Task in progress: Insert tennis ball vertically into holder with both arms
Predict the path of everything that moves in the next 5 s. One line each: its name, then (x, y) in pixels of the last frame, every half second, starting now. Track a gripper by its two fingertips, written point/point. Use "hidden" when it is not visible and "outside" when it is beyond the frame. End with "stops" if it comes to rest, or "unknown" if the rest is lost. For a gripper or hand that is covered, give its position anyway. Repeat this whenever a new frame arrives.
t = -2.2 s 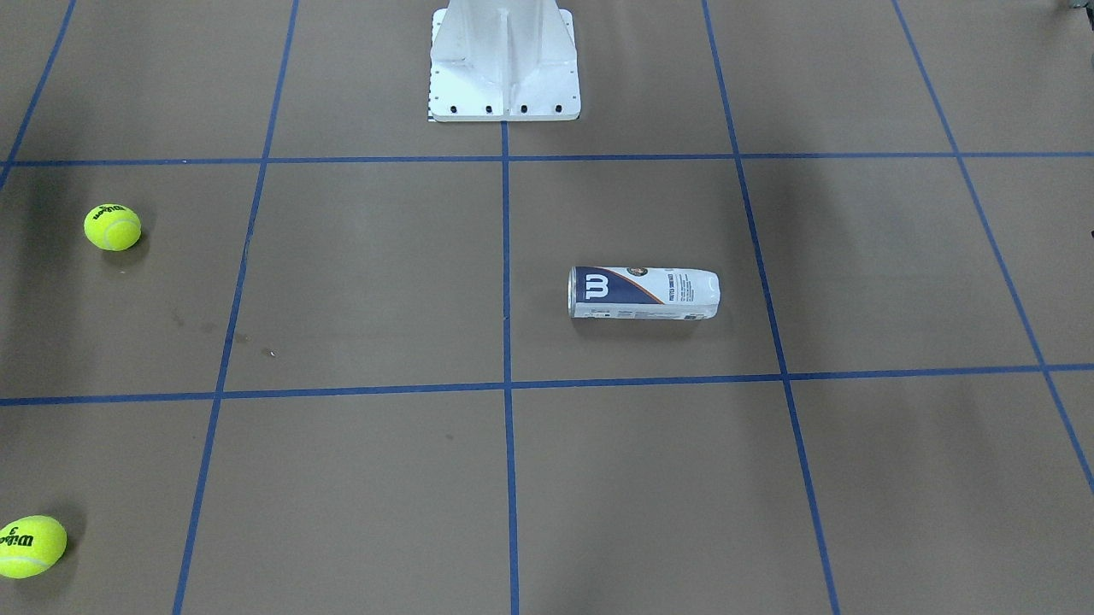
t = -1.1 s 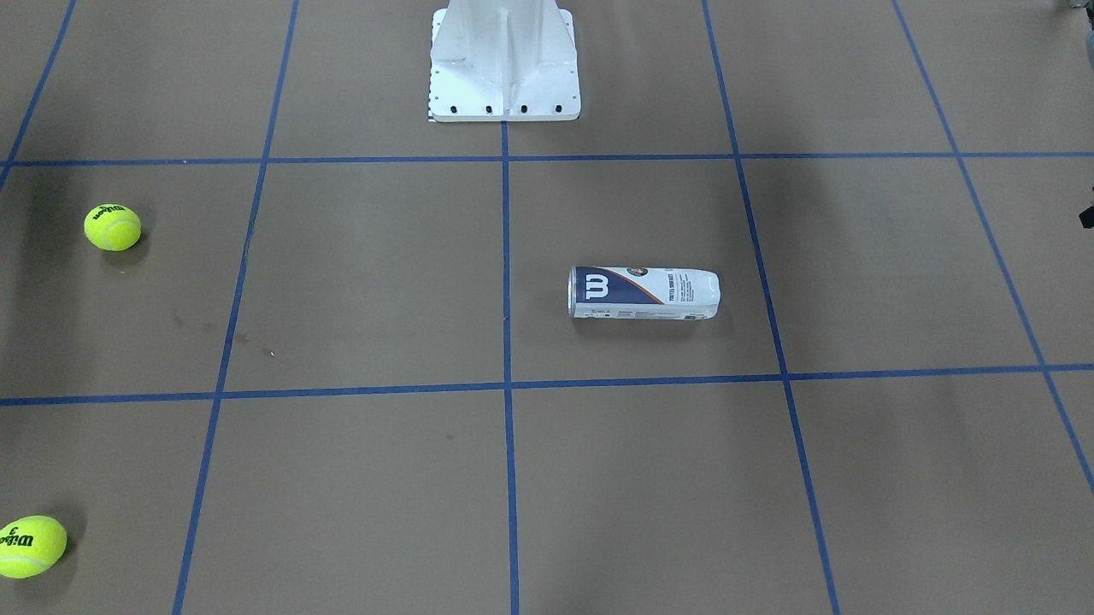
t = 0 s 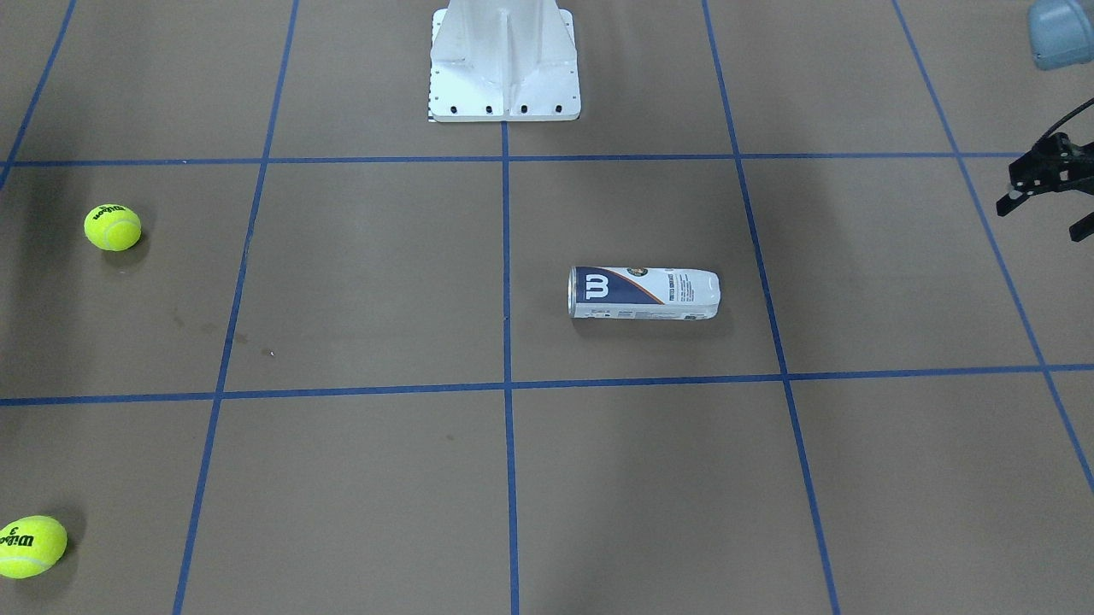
robot's left gripper: (1066, 237)/(998, 213) (969, 258)/(902, 219) (904, 257)/(841, 213) (855, 261)/(794, 214) (765, 278)/(707, 230) (653, 279)/(610, 228) (619, 294)/(587, 240) (610, 292)/(582, 238) (600, 288)/(576, 233) (591, 283)/(576, 230) (583, 287)/(579, 238)

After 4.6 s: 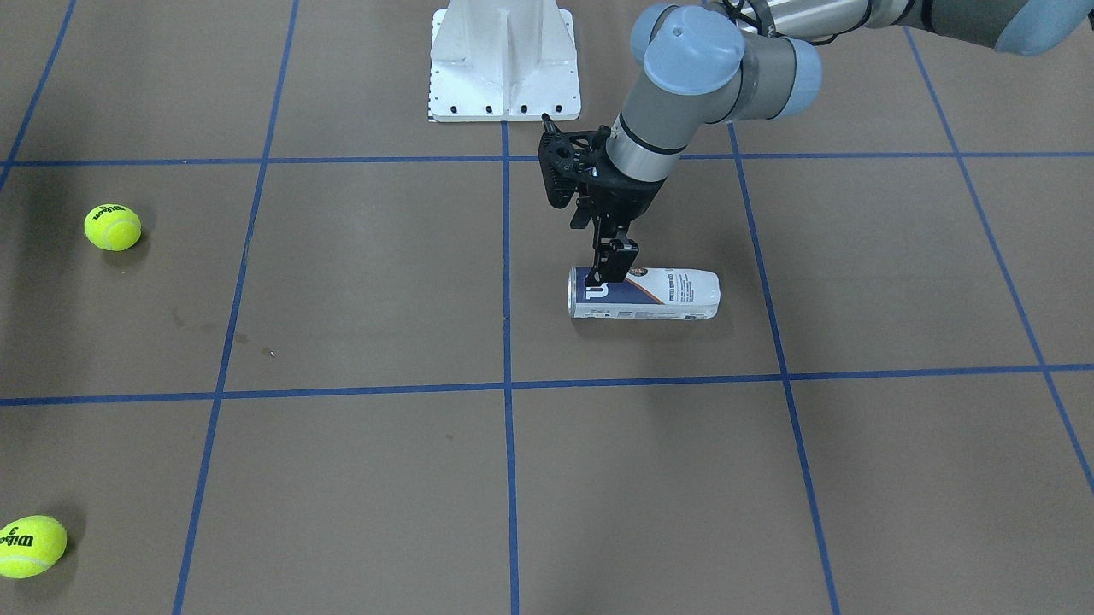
clear Wilson tennis ball can: (644, 292) (644, 292) (644, 292) (644, 292) (644, 292) (644, 292) (644, 294) (640, 294) (605, 284) (570, 273) (518, 262)
robot's left gripper: (591, 284)/(578, 232) (580, 286)/(577, 238) (566, 294)/(567, 249) (574, 306)/(574, 261) (577, 307)/(577, 261) (578, 311)/(578, 266) (574, 319)/(574, 274) (575, 319)/(575, 276) (566, 312)/(566, 276) (528, 293)/(521, 256) (479, 262)/(456, 222)

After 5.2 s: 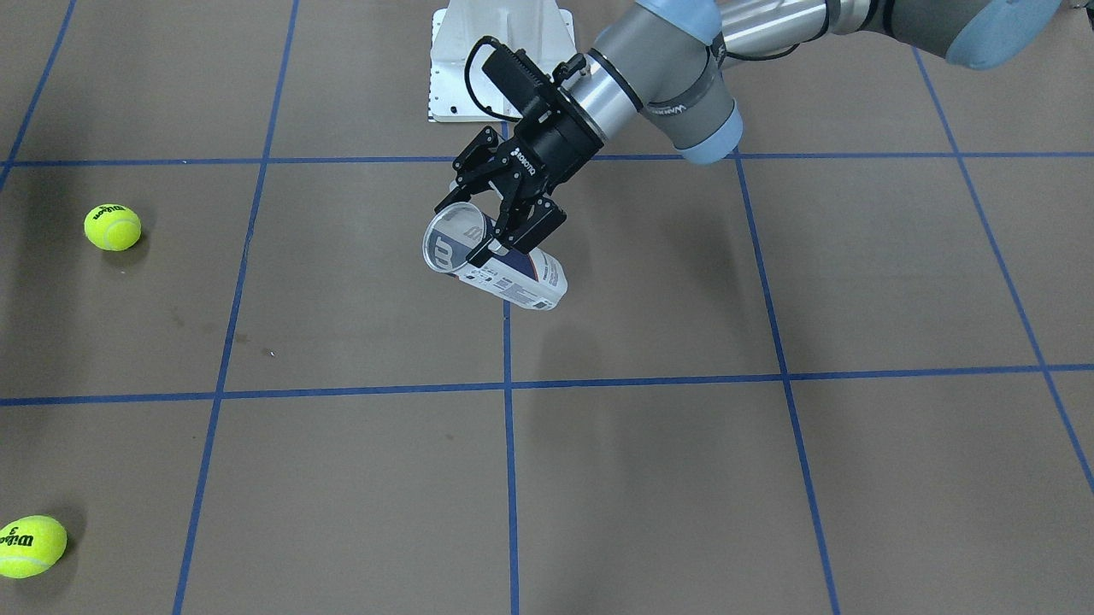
clear Wilson tennis ball can: (496, 258) (472, 256) (470, 251) (510, 256) (514, 252) (512, 249) (510, 247) stops
robot's left gripper: (471, 262)/(444, 220) (471, 252)/(441, 204) (482, 247)/(451, 198) (529, 248)/(499, 203) (529, 241)/(502, 198) (527, 239)/(500, 196) stops
robot's right gripper: outside outside outside outside outside outside outside outside outside outside (59, 253)/outside

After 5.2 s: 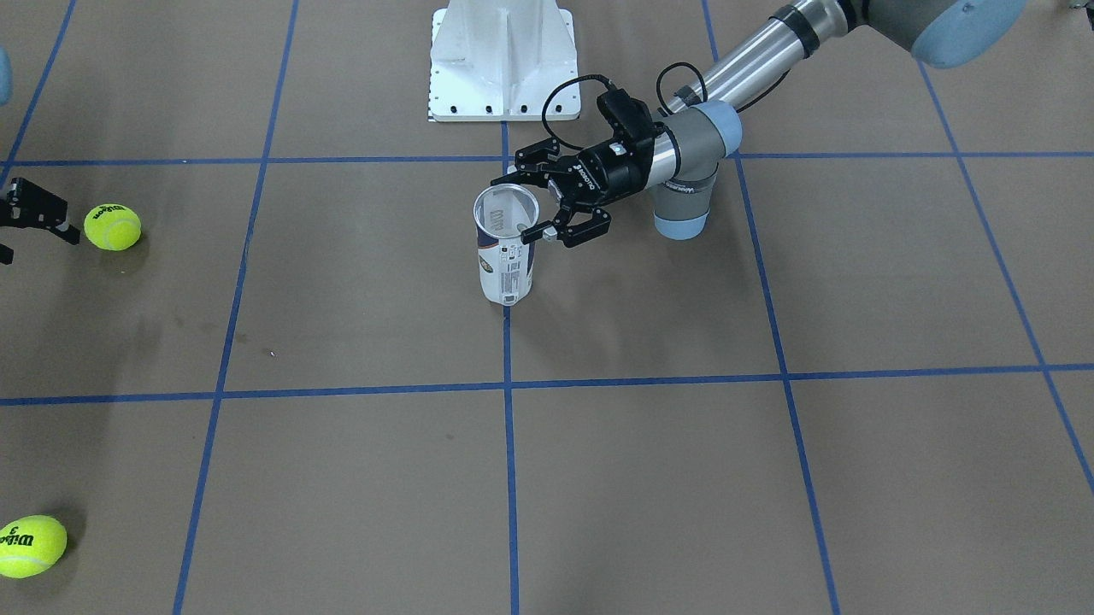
yellow tennis ball: (113, 227) (113, 227) (113, 227) (113, 227) (111, 227) (173, 215) (235, 204) (299, 193) (368, 194) (438, 194) (493, 196)
robot's right gripper: (80, 240)/(19, 258) (131, 227)/(73, 238) (138, 221)/(81, 230) (140, 225)/(84, 233) (136, 227)/(94, 233) (158, 223)/(117, 230) (232, 228)/(193, 233) (332, 188)/(288, 191) (425, 173)/(378, 175) (497, 192)/(448, 191) (523, 200)/(473, 198)

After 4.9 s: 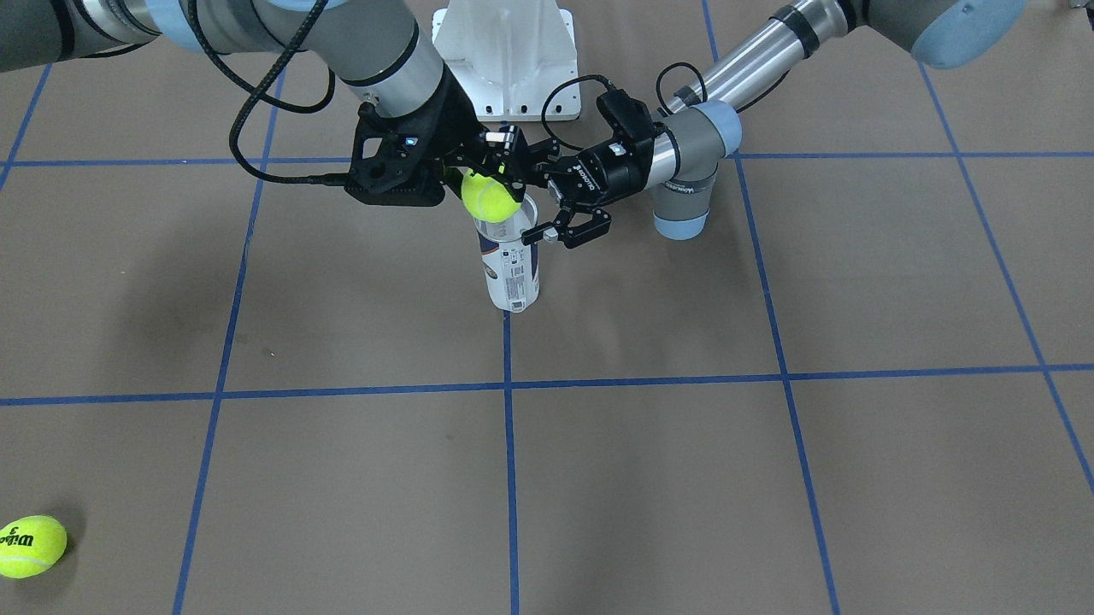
yellow tennis ball: (491, 195) (500, 199) (512, 262) (517, 284) stops
yellow tennis ball: (31, 547) (31, 547) (31, 547) (31, 547) (31, 547) (31, 547) (31, 547) (31, 547) (29, 547) (22, 548) (82, 473)
robot's right gripper: (519, 198)/(470, 197) (527, 203)/(479, 201) (535, 205)/(468, 202) (528, 205)/(460, 203) (417, 248)/(351, 243) (244, 327)/(174, 322) (73, 446)/outside (36, 521)/outside (64, 534)/outside (68, 533)/outside (71, 528)/(21, 523)

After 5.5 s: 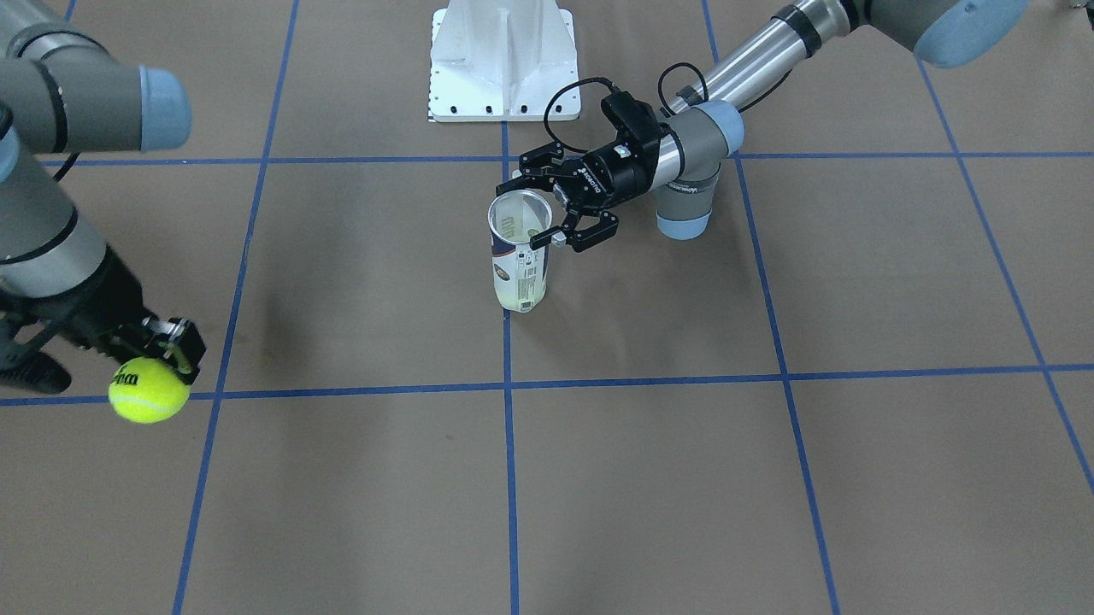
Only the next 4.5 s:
yellow tennis ball: (149, 389) (297, 277) (422, 193) (490, 181) (506, 194) (513, 211) (519, 228) (520, 249) stops
robot's left gripper: (529, 242)/(497, 196) (528, 241)/(497, 196) (528, 242)/(497, 197) (529, 242)/(498, 197) (529, 242)/(498, 197) (529, 242)/(498, 197) (529, 242)/(498, 197) (530, 242)/(498, 196) (545, 233)/(507, 181) (658, 249)/(606, 199)
robot's right gripper: (188, 382)/(139, 372) (347, 240)/(305, 232) (469, 173)/(426, 169) (529, 169)/(485, 165) (541, 187)/(498, 183) (547, 196)/(503, 192) (556, 193)/(489, 188) (556, 188)/(487, 183) (479, 208)/(413, 201) (327, 263)/(258, 256)

